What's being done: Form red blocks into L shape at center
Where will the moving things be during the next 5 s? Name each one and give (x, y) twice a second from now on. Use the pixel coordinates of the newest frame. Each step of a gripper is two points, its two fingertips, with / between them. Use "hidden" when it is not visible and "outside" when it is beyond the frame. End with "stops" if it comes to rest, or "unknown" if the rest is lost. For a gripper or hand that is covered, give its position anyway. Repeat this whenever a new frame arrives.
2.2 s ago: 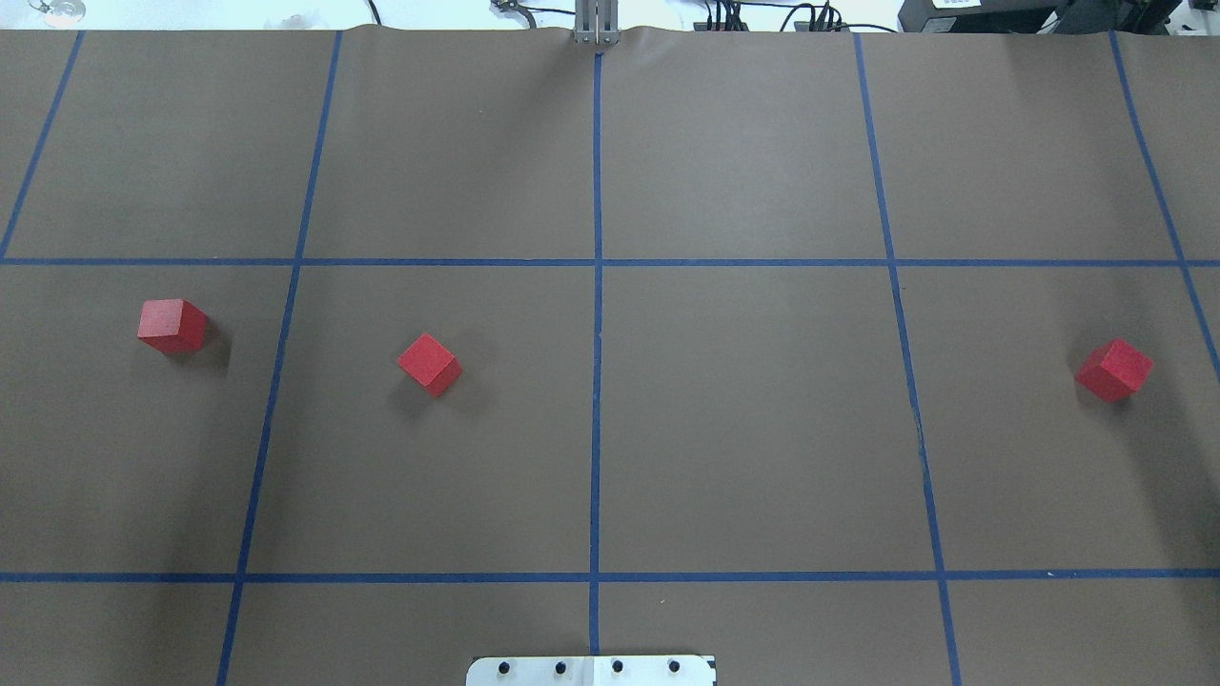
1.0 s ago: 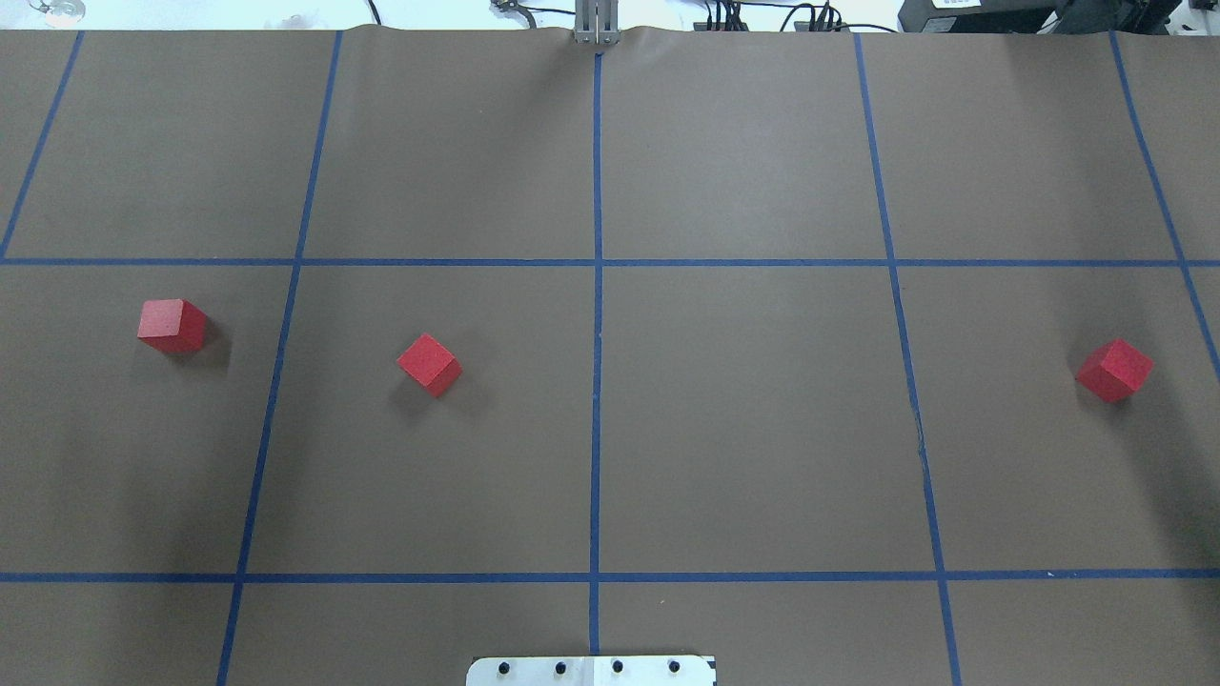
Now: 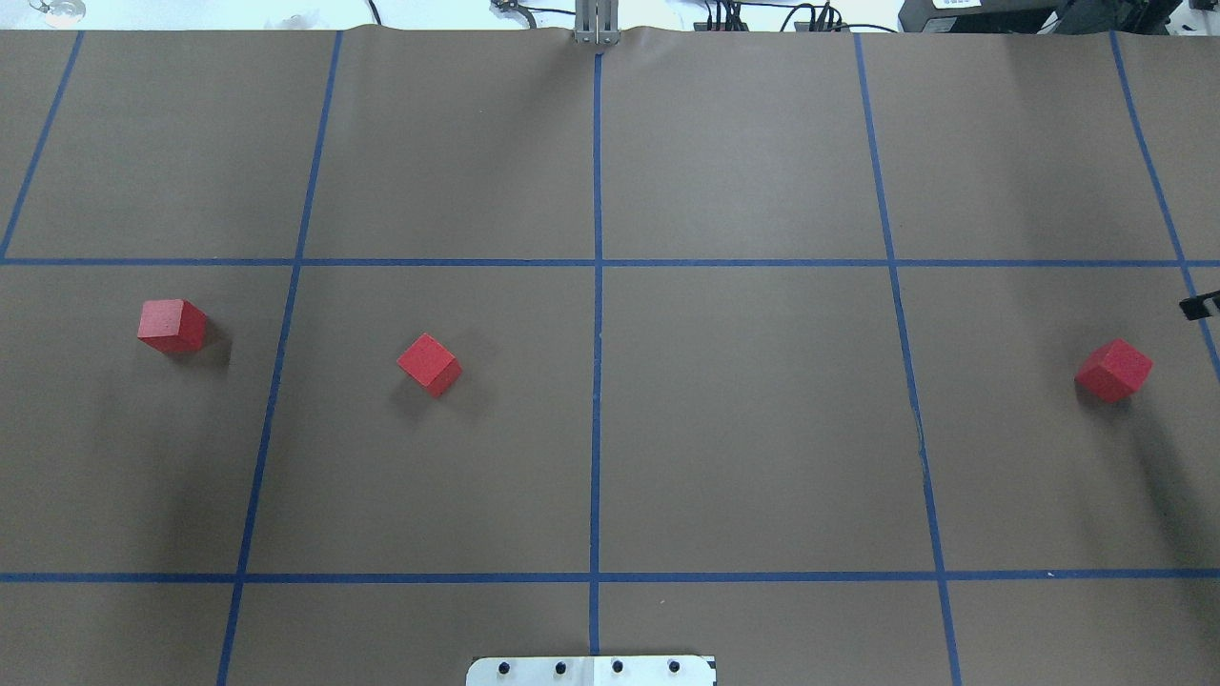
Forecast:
red cube: (1113, 372) (1113, 372) (1113, 372) (1113, 372) (1109, 370) (1084, 352) (967, 310) (827, 288) (683, 321) (607, 350) (601, 359)
robot's right gripper: (1191, 306)/outside (1110, 339)/(1151, 293) (1107, 358)/(1148, 315) (1107, 374)/(1148, 334) (1098, 384)/(1137, 346) (1073, 358)/(1096, 334) (955, 288)/(984, 273) (766, 277)/(803, 272) (630, 318)/(672, 318) (573, 338)/(615, 340) (580, 348)/(620, 349)

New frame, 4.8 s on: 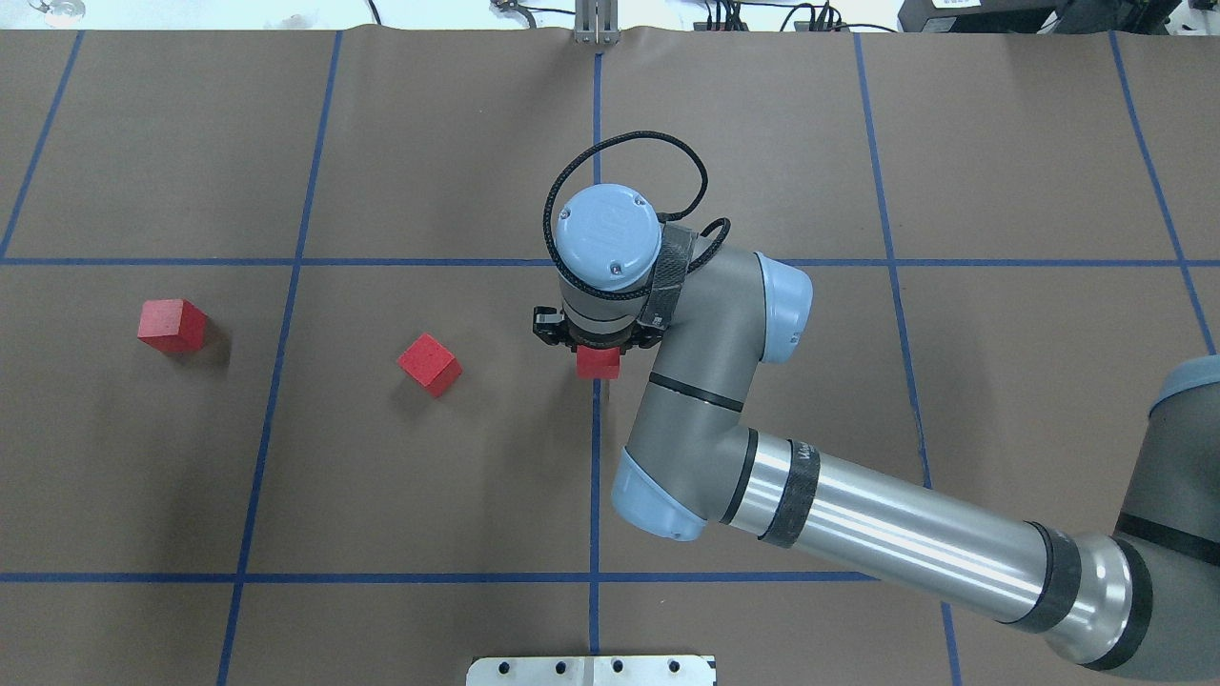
red cube: (599, 354) (604, 365) (603, 371) (601, 375) stops
robot's left gripper: outside outside outside outside outside outside outside outside outside outside (8, 241)/(72, 261)
robot's right gripper: (576, 342)/(618, 344) (583, 354)/(623, 354) (581, 361)/(622, 360) (580, 364)/(620, 364) (578, 369)/(619, 369) (578, 372)/(619, 372) (578, 373)/(619, 372) (561, 368)/(631, 367) (597, 293)/(671, 292) (806, 163)/(882, 152) (1054, 143)/(1126, 118)

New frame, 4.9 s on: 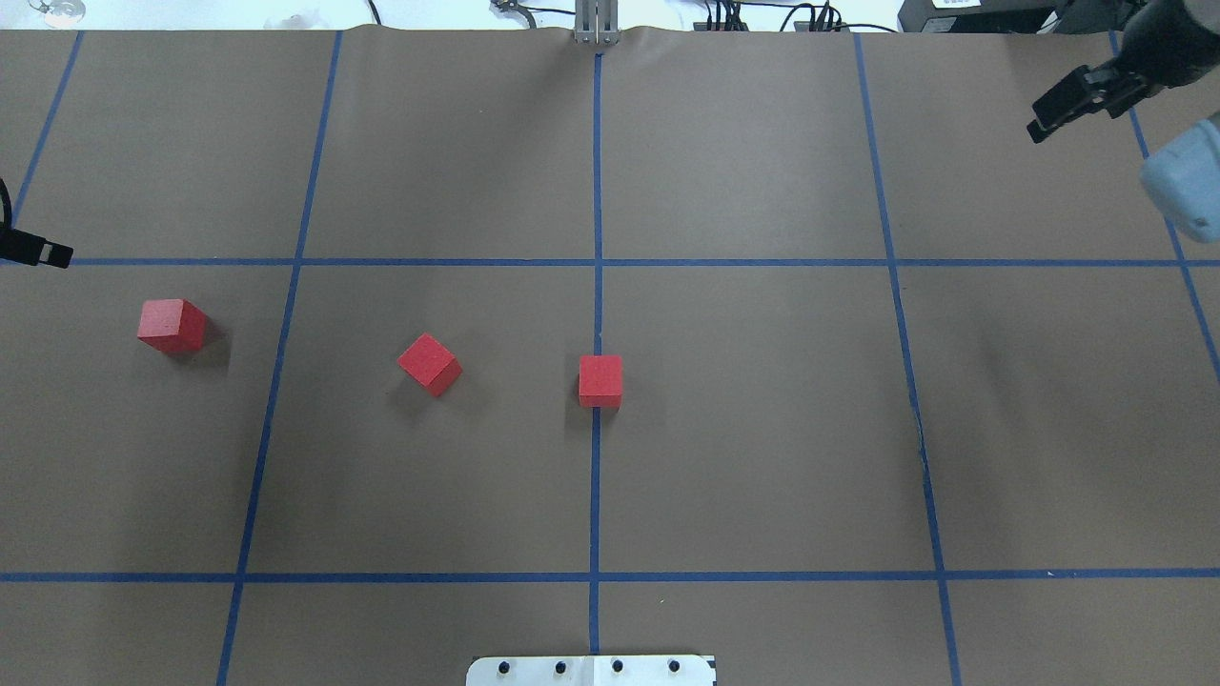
red cube: (173, 326) (173, 326) (173, 326) (173, 326) (173, 326) (180, 324) (269, 296) (358, 268) (463, 253) (552, 287) (581, 322)
robot's left gripper: (2, 235)/(65, 257) (46, 269)/(114, 282) (119, 285)/(187, 288) (129, 299)/(197, 300) (133, 308)/(199, 310) (151, 317)/(200, 319) (179, 303)/(220, 305) (295, 244)/(337, 248) (454, 242)/(498, 247) (536, 277)/(579, 280) (566, 314)/(607, 317)
robot's right gripper: (1028, 136)/(1101, 112) (1156, 191)/outside (1171, 208)/outside stops

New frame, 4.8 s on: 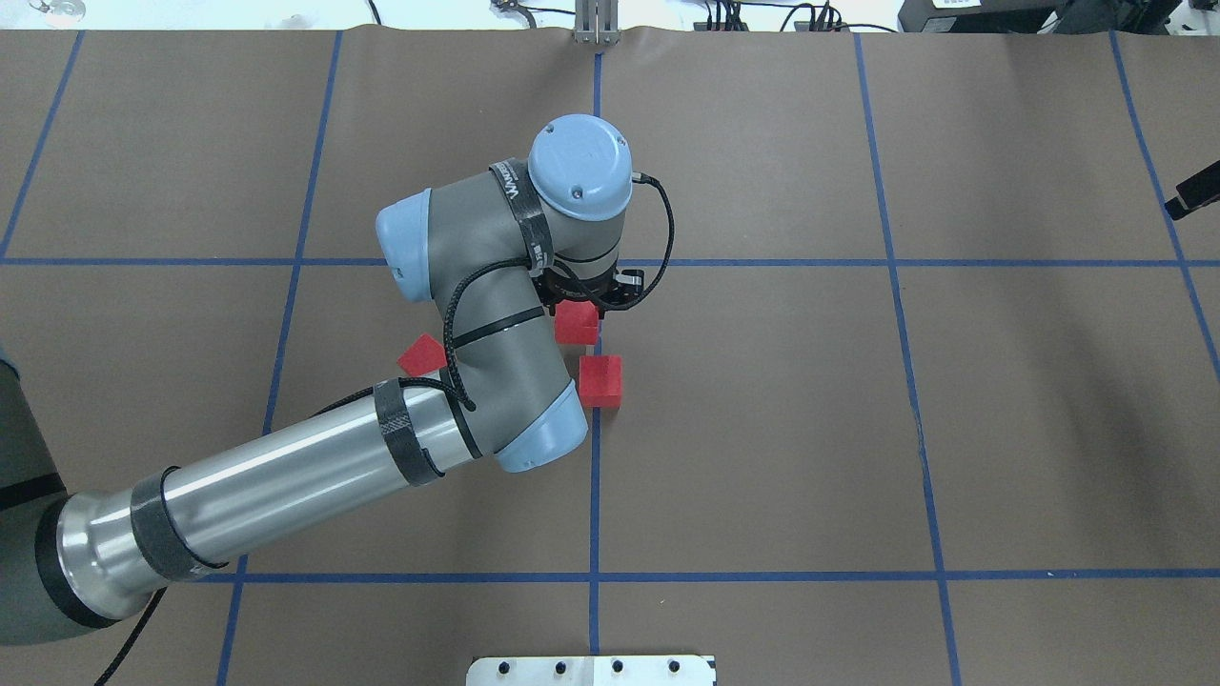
red cube: (578, 318) (585, 328) (593, 338) (598, 346) stops
robot's left gripper: (557, 306)/(598, 310) (571, 316)/(612, 319) (576, 325)/(617, 328) (578, 333)/(619, 337) (580, 338)/(621, 341) stops

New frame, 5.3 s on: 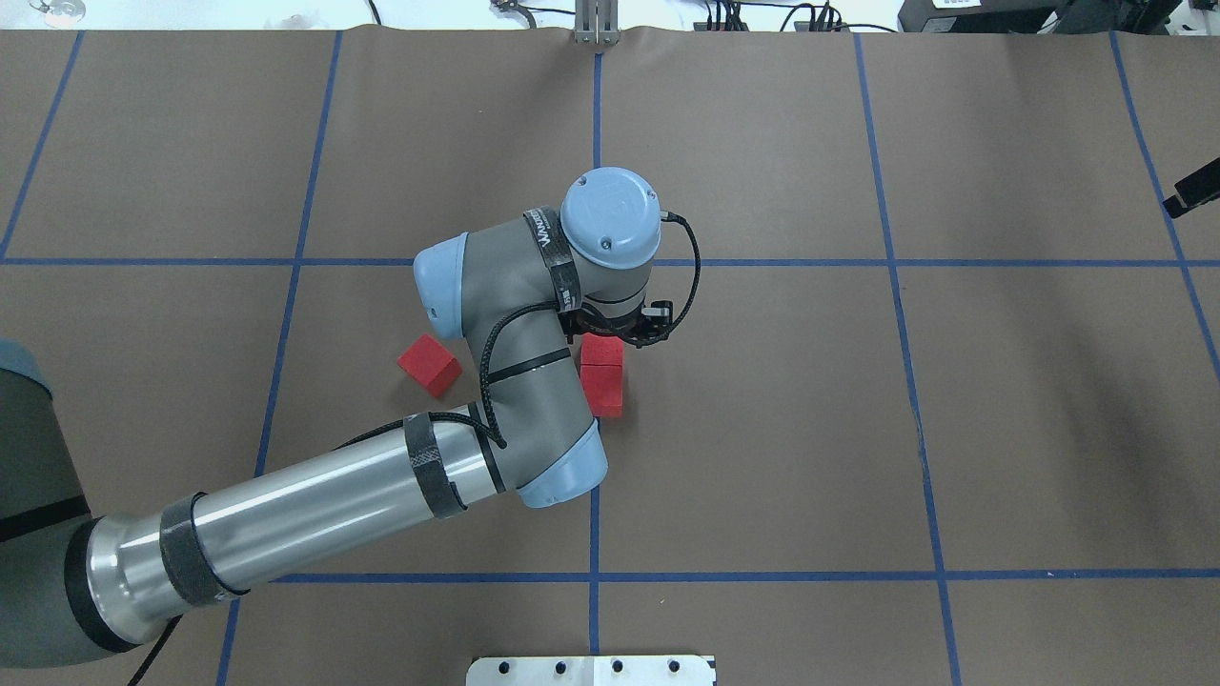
robot's left gripper: (576, 334)/(635, 338) (542, 285)/(614, 294) (417, 292)/(489, 314) (427, 292)/(500, 317) (429, 311)/(489, 351) (413, 318)/(461, 366) (395, 309)/(445, 354) (393, 318)/(443, 360) (395, 324)/(445, 367) (398, 336)/(446, 378) (404, 344)/(443, 379)

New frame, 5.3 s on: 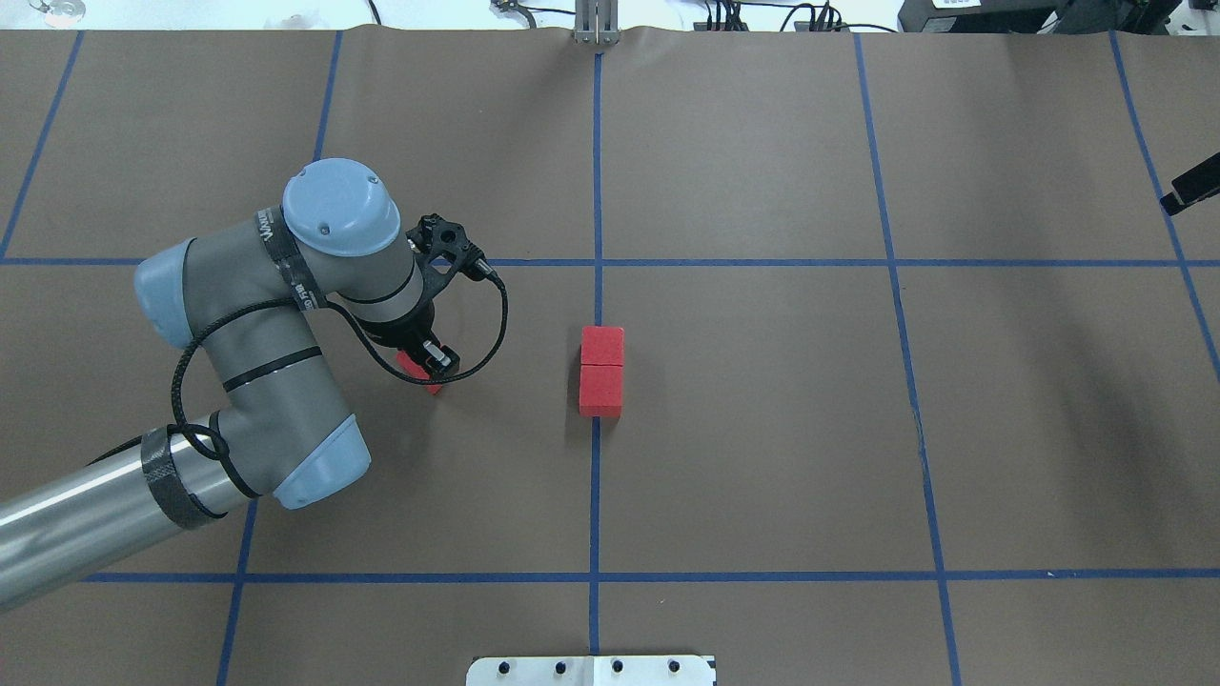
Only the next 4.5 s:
red cube: (427, 364) (426, 334) (429, 306) (474, 292) (506, 311) (532, 333) (541, 347) (552, 352) stops
robot's left gripper: (410, 347)/(439, 373) (409, 310)/(432, 342) (419, 280)/(423, 320) (470, 269)/(465, 310) (515, 292)/(508, 332) (529, 309)/(525, 349) (541, 329)/(538, 370) (553, 327)/(551, 367) stops

